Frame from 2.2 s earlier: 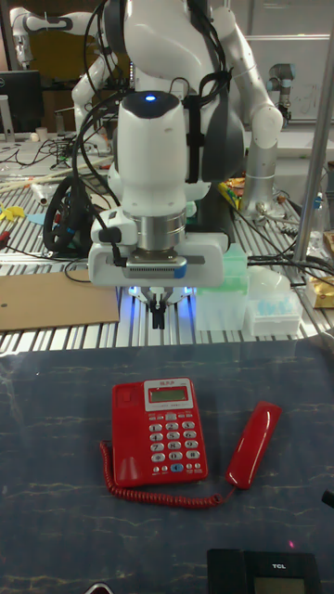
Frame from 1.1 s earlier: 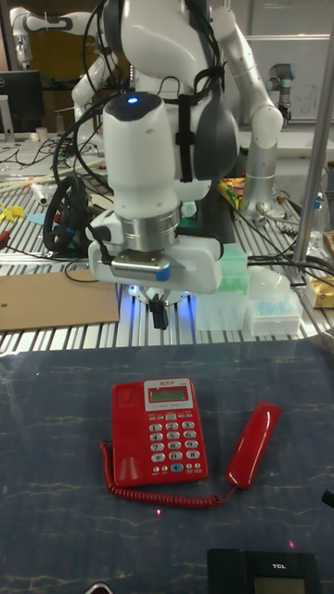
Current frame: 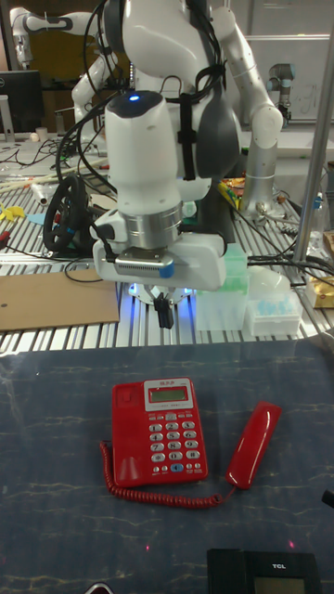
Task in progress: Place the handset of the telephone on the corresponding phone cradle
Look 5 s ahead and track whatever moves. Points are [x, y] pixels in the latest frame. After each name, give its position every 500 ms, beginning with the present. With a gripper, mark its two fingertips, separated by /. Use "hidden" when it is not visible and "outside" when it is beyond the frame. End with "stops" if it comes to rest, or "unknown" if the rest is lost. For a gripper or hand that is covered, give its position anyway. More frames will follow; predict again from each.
robot gripper: [163, 327]/[169, 328] [162, 327]/[168, 328] [162, 327]/[168, 328] [164, 326]/[170, 327] [166, 326]/[172, 327] [180, 323]/[186, 324] [211, 317]/[218, 318] [237, 323]/[243, 324] [249, 332]/[255, 333] stops

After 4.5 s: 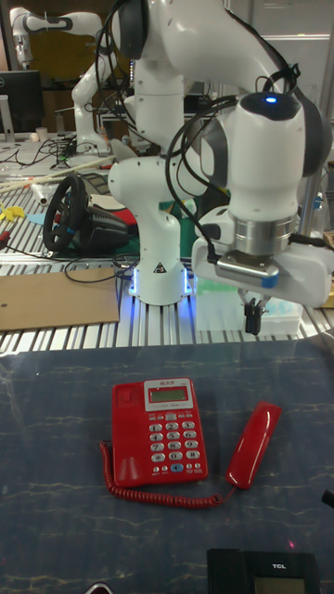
robot gripper: [248, 333]/[255, 334] [250, 333]/[257, 334] [252, 336]/[259, 337] [257, 351]/[263, 353] [258, 368]/[264, 370] [258, 387]/[264, 389] [258, 401]/[263, 404] [257, 414]/[263, 416] [256, 423]/[261, 426] [254, 427]/[259, 430] [250, 429]/[261, 434]

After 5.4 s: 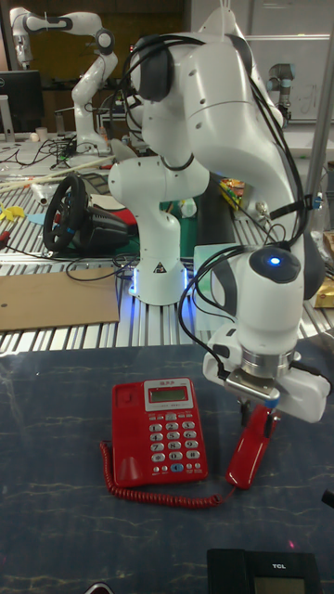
red telephone handset: [254, 445] [254, 445] [254, 445] [254, 445] [254, 445] [254, 445] [254, 445] [254, 445] [254, 445] [252, 435] [248, 427]
robot gripper: [244, 425]/[267, 437] [238, 423]/[273, 440] [231, 420]/[280, 443] [233, 423]/[279, 444] [235, 425]/[277, 445] [236, 428]/[276, 446] [238, 430]/[274, 448] [240, 433]/[273, 449] [241, 435]/[271, 450] [240, 425]/[270, 440] [234, 417]/[265, 430]

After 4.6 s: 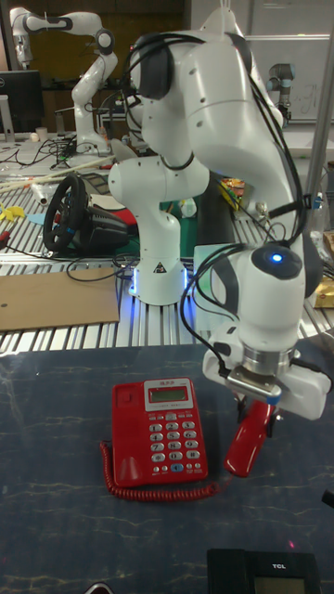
red telephone handset: [252, 432] [247, 426] [239, 423] [228, 425] [219, 428] [214, 428] [210, 429] [208, 429] [203, 429] [190, 431] [176, 432]
robot gripper: [240, 422]/[269, 437] [232, 416]/[264, 428] [223, 413]/[256, 422] [212, 416]/[245, 422] [203, 419]/[237, 424] [199, 418]/[232, 426] [196, 417]/[229, 428] [194, 416]/[227, 430] [191, 416]/[223, 430] [177, 419]/[209, 429] [162, 422]/[195, 428]

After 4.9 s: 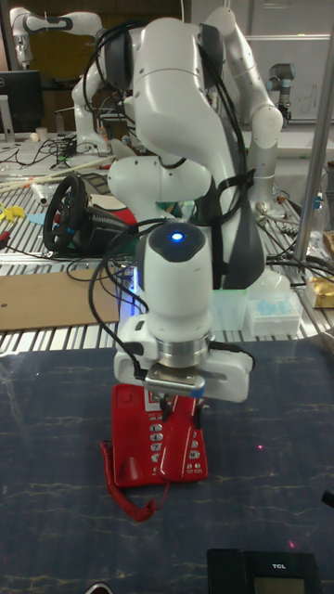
red telephone handset: [179, 432] [166, 432] [154, 433] [143, 431] [134, 428] [131, 426] [128, 425] [128, 424] [128, 424] [128, 425] [128, 429]
robot gripper: [165, 421]/[198, 429] [151, 423]/[184, 428] [138, 426]/[170, 427] [126, 425]/[159, 424] [117, 422]/[150, 420] [115, 421]/[147, 419] [112, 421]/[144, 418] [112, 421]/[144, 418] [113, 420]/[144, 417] [111, 420]/[145, 417] [107, 421]/[150, 417]

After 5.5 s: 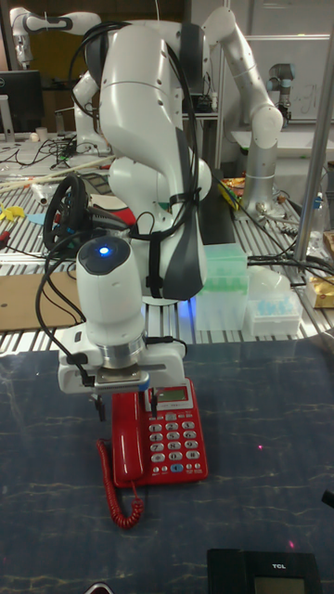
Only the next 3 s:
robot gripper: [103, 421]/[154, 417] [112, 418]/[165, 418] [122, 419]/[174, 422] [131, 426]/[184, 431] [137, 430]/[190, 435] [141, 426]/[194, 432] [144, 423]/[197, 431]

